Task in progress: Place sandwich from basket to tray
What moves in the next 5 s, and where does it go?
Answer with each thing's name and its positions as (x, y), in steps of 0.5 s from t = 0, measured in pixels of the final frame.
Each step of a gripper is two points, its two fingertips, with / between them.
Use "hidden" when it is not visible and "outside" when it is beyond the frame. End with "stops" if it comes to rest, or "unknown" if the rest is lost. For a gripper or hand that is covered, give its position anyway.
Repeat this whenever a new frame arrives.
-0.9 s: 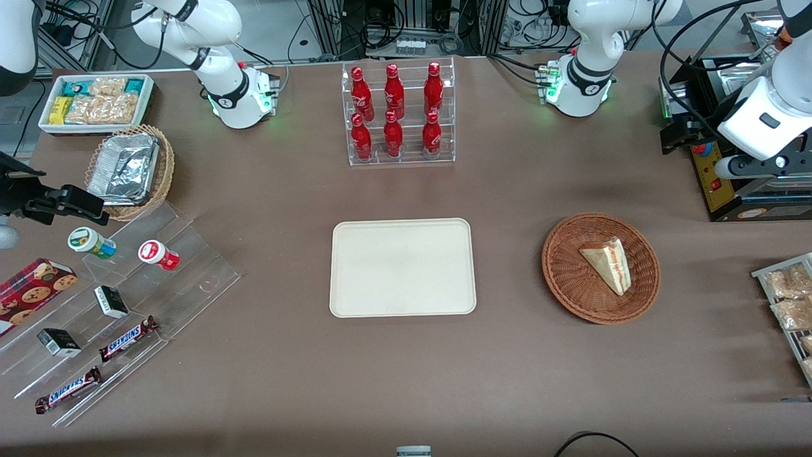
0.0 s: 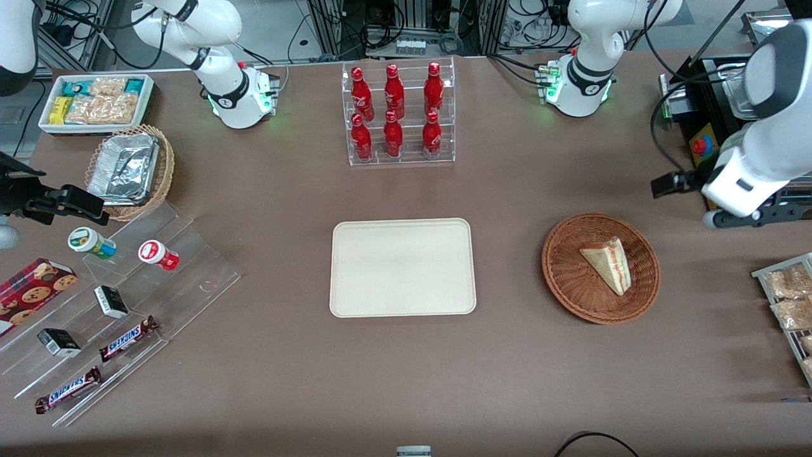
triangular wrapped sandwich: (609, 264) (609, 264) (609, 264) (609, 264) (611, 263) (625, 261) (579, 262) (518, 264) (461, 269) (442, 273) (434, 275)
gripper: (656, 194)/(702, 188) (626, 231)/(662, 218) (611, 248)/(641, 230) (600, 259)/(627, 241) (601, 257)/(614, 248) (622, 247)/(629, 243) (587, 242)/(594, 240) (509, 236)/(517, 235) (459, 247)/(466, 247) (441, 258)/(448, 257) (435, 261)/(442, 261)

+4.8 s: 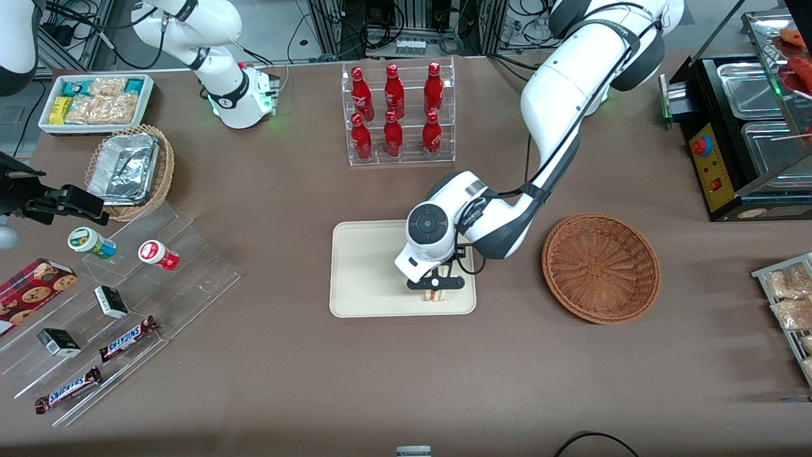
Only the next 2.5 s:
gripper: (436, 260)/(443, 260) (429, 262)/(446, 262) (420, 268)/(455, 264) (436, 273)/(476, 266) (522, 272)/(568, 262) (599, 240)/(647, 227)

